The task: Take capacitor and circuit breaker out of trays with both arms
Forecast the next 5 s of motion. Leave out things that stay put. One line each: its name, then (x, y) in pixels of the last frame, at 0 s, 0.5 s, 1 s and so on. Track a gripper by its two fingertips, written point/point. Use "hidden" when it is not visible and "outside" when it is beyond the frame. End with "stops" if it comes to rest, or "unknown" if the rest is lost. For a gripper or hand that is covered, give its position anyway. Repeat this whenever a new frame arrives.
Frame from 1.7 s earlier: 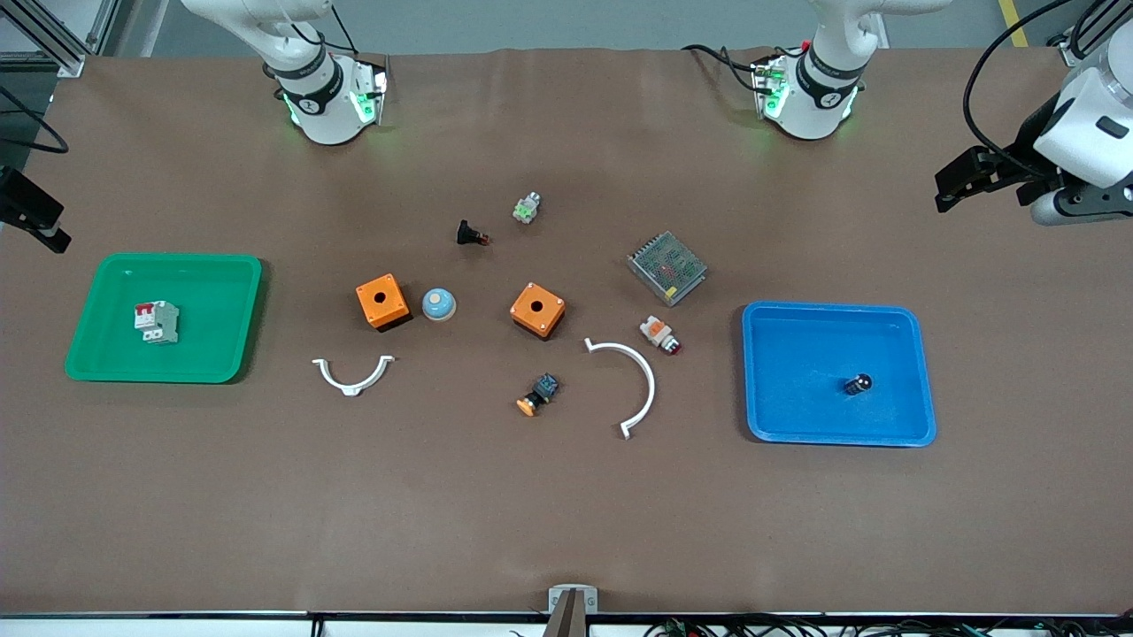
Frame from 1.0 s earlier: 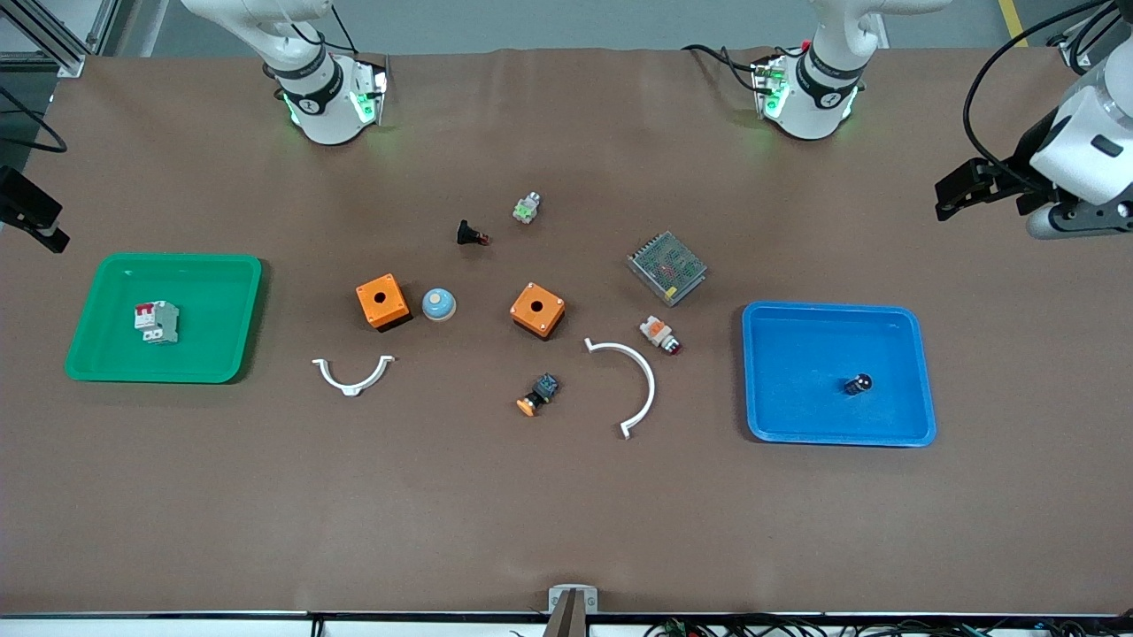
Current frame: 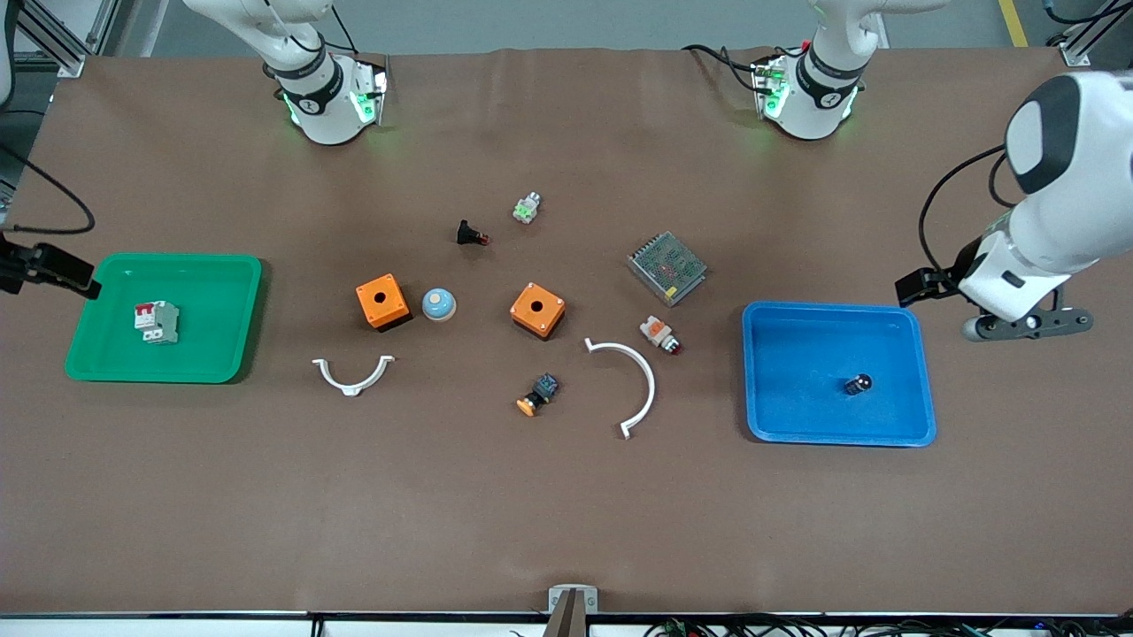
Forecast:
white and red circuit breaker: (156, 322) (156, 322) (156, 322) (156, 322) (156, 322) (155, 322) (147, 324) (153, 331) (253, 345) (361, 356) (400, 363)
small black capacitor: (857, 384) (857, 384) (857, 384) (857, 384) (857, 384) (857, 384) (857, 384) (844, 364) (766, 312) (667, 274) (636, 270)
robot's left gripper: (904, 302)/(964, 297) (878, 324)/(932, 315) (858, 349)/(904, 340) (843, 367)/(881, 360) (846, 382)/(878, 375) (849, 391)/(879, 385) (850, 389)/(867, 385) (851, 384)/(868, 380) (763, 319)/(781, 312) (647, 268)/(662, 260) (592, 249)/(605, 240)
robot's right gripper: (23, 287)/(95, 292) (15, 325)/(79, 323) (62, 337)/(115, 332) (101, 334)/(150, 326) (116, 321)/(162, 313) (145, 321)/(171, 316) (142, 325)/(161, 321) (112, 329)/(135, 325) (254, 341)/(277, 340) (377, 357)/(398, 359) (439, 366)/(458, 368)

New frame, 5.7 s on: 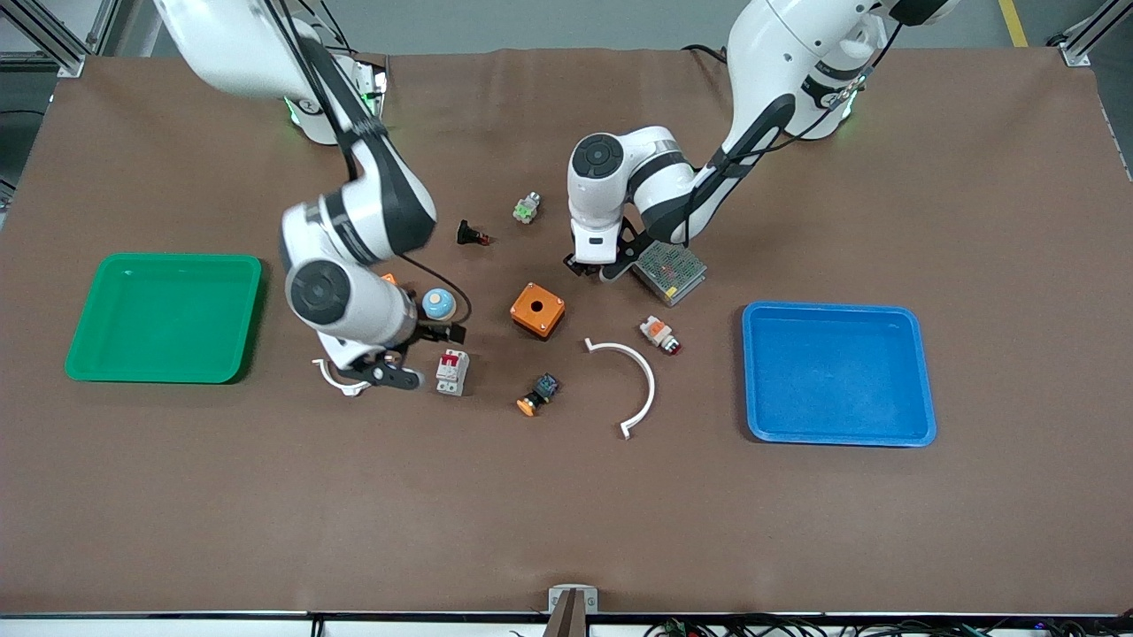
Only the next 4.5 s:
robot's left gripper: (585, 270)/(602, 255) (588, 300)/(618, 266) (681, 337)/(723, 298) (808, 350)/(865, 317) (895, 335)/(961, 310) (933, 324)/(1004, 305) (935, 321)/(1007, 306) (921, 301)/(993, 290) (932, 269)/(1004, 263) (936, 242)/(1010, 238)
robot's right gripper: (406, 326)/(455, 335) (272, 250)/(325, 260) (169, 248)/(223, 251) (112, 248)/(169, 247) (62, 243)/(128, 243) (93, 249)/(158, 251) (49, 250)/(120, 255) (40, 250)/(112, 256) (15, 247)/(90, 254) (5, 244)/(81, 251)

